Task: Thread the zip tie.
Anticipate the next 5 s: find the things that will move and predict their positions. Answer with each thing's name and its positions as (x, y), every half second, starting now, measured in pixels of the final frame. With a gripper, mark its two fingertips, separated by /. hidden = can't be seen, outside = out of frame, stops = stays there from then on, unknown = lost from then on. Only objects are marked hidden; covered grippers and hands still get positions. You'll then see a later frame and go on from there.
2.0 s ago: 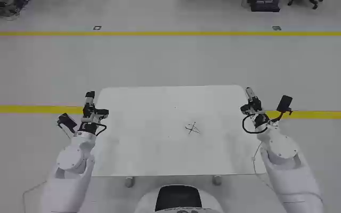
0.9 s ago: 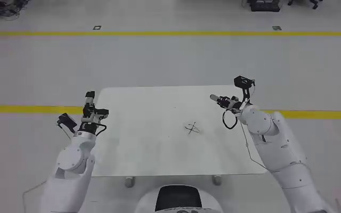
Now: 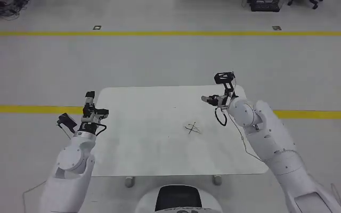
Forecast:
robot's right gripper: (200, 98)/(226, 95) (185, 111)/(209, 105) (189, 126)/(208, 111) (187, 131)/(205, 116) (186, 134)/(203, 118) (185, 136)/(201, 119) (186, 137)/(201, 120) (189, 132)/(197, 123) (189, 130)/(195, 124) (188, 134)/(193, 129) (186, 134)/(191, 129)

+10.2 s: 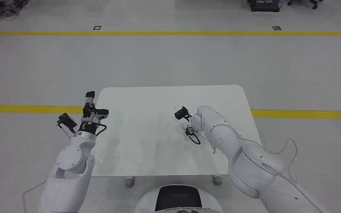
robot's right gripper: (185, 135)/(194, 129) (184, 133)/(191, 129) (183, 132)/(190, 126) (184, 133)/(189, 128) (186, 134)/(189, 132) (187, 135)/(190, 132) (187, 135)/(190, 133) (187, 136)/(190, 133) (188, 136)/(191, 133) (189, 133)/(189, 133) (188, 129)/(188, 129)

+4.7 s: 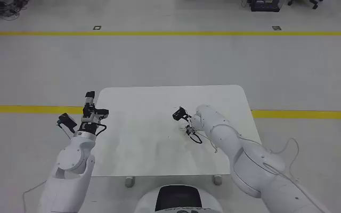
black zip tie: (188, 130) (188, 126) (186, 121) (186, 119) (181, 119) (181, 122) (186, 122) (188, 127) stops
robot's right gripper: (188, 132)/(188, 131) (188, 128)/(188, 128) (186, 124)/(187, 124) (187, 121)/(187, 121) (180, 120)/(181, 120) (181, 125)/(181, 125) (184, 123)/(184, 123) (186, 129)/(187, 129) stops

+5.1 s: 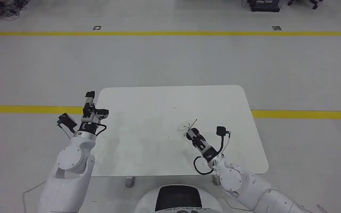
black zip tie: (190, 128) (190, 127) (188, 125) (185, 126) (183, 127) (180, 128) (178, 129) (178, 128) (178, 127) stops
robot's left gripper: (103, 111)/(90, 92) (111, 110)/(101, 92) (142, 116)/(145, 101) (155, 127)/(159, 112) (162, 137)/(167, 122) (166, 142)/(172, 129) (168, 141)/(173, 126) (170, 140)/(174, 125) (172, 137)/(174, 125) (175, 133)/(176, 130) (176, 132)/(176, 132)
robot's right gripper: (188, 130)/(188, 130) (188, 128)/(188, 128) (187, 124)/(187, 124) (183, 127)/(183, 127) (181, 129)/(181, 129) (178, 130)/(178, 130) (176, 131)/(176, 131) (176, 129)/(176, 130) (176, 129)/(176, 129) (178, 128)/(178, 128) (179, 127)/(179, 127)

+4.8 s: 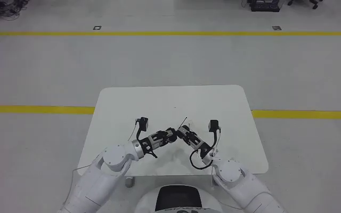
black zip tie: (180, 126) (180, 126) (181, 127) (172, 127) (171, 129) (169, 140) (174, 151) (180, 156) stops
robot's left gripper: (175, 132)/(175, 131) (176, 133)/(176, 132) (176, 133)/(176, 133) (169, 131)/(169, 130) (167, 132)/(167, 132) (161, 146)/(161, 146) (166, 152)/(166, 152) (172, 157)/(172, 157) (176, 156)/(176, 156) (175, 157)/(175, 156) (175, 160)/(175, 160)
robot's right gripper: (179, 127)/(179, 127) (179, 127)/(179, 128) (179, 128)/(179, 128) (184, 128)/(185, 135) (185, 129)/(186, 137) (203, 139)/(196, 150) (204, 141)/(194, 155) (202, 140)/(193, 156) (202, 140)/(193, 156) (196, 144)/(191, 154) (192, 149)/(190, 155)

